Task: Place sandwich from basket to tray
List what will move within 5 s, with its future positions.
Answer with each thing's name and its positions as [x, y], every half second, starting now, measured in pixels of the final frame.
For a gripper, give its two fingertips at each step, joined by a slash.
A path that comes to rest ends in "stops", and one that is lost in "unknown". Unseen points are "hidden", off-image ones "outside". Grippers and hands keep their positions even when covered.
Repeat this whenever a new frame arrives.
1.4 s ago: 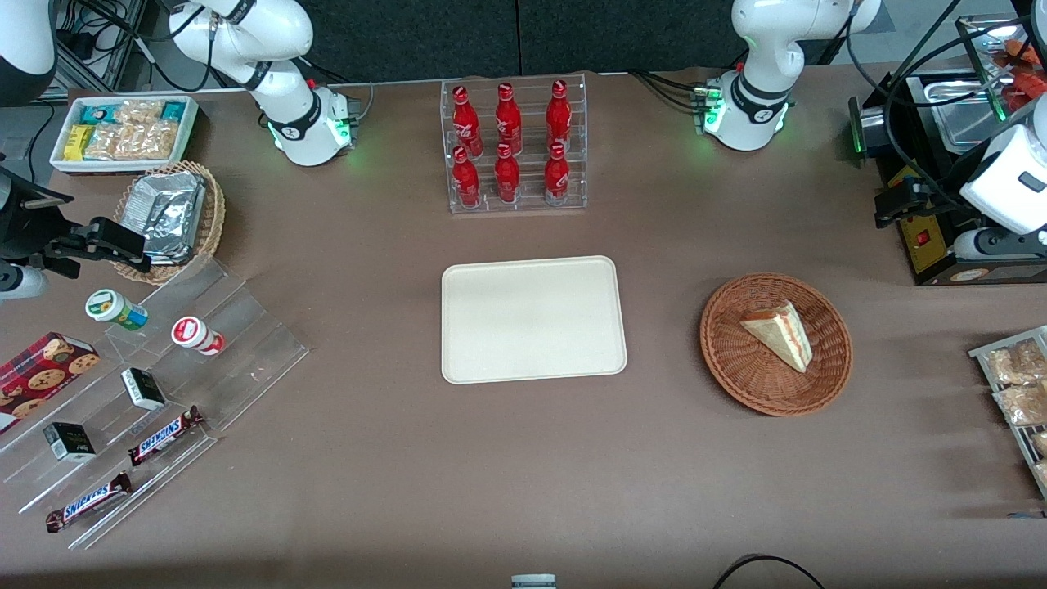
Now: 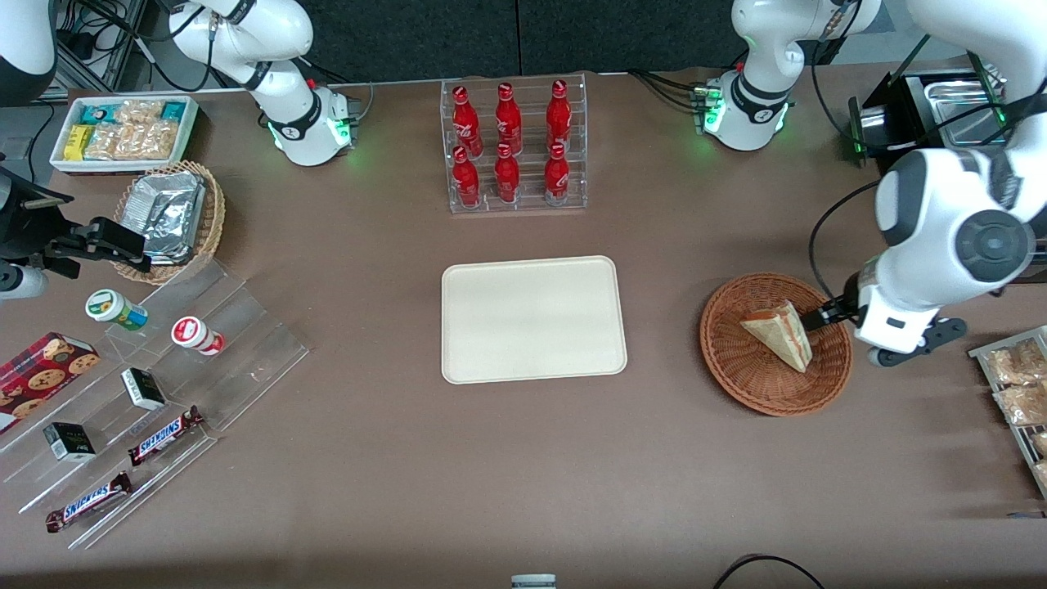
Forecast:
triangular sandwich: [782, 334] [782, 334] [782, 334] [781, 331] [781, 328] [771, 315] [665, 293] [561, 301] [541, 302] [532, 303] [532, 303]
gripper: [810, 323]/[857, 301] [783, 335]/[818, 306] [776, 331]/[805, 300] [773, 329]/[796, 303] [781, 326]/[785, 320] [772, 297]/[778, 291] [657, 261]/[666, 258] [556, 276]/[563, 274] [530, 287]/[535, 286] [524, 285]/[538, 283] [508, 293]/[552, 284]

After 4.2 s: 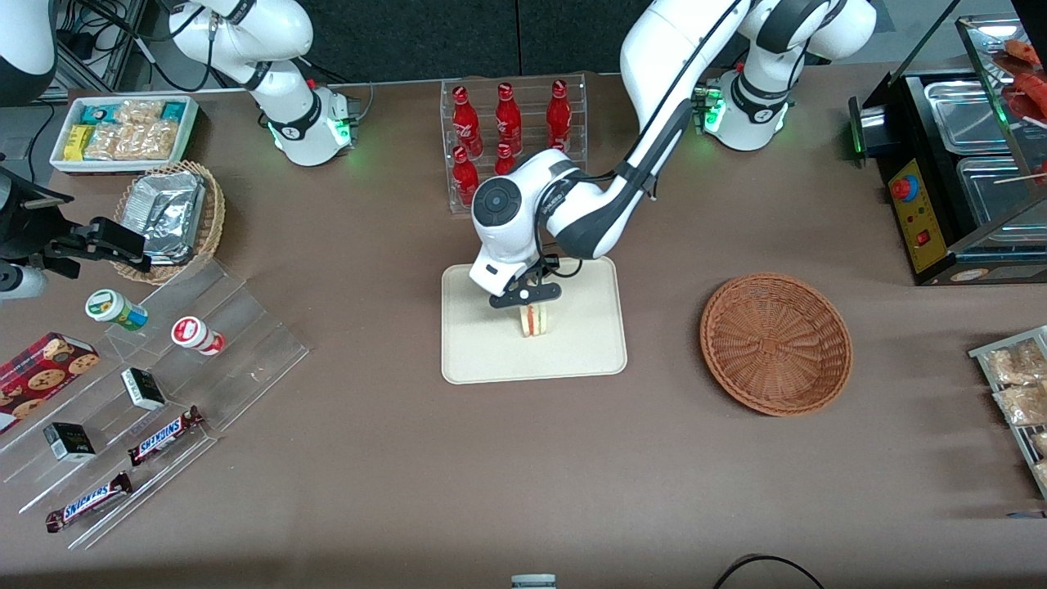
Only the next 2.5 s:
gripper: [527, 284]/[533, 283] [515, 289]/[542, 284] [530, 291]/[578, 277] [657, 250]/[716, 230] [792, 226]/[860, 209] [865, 207]/[936, 197]

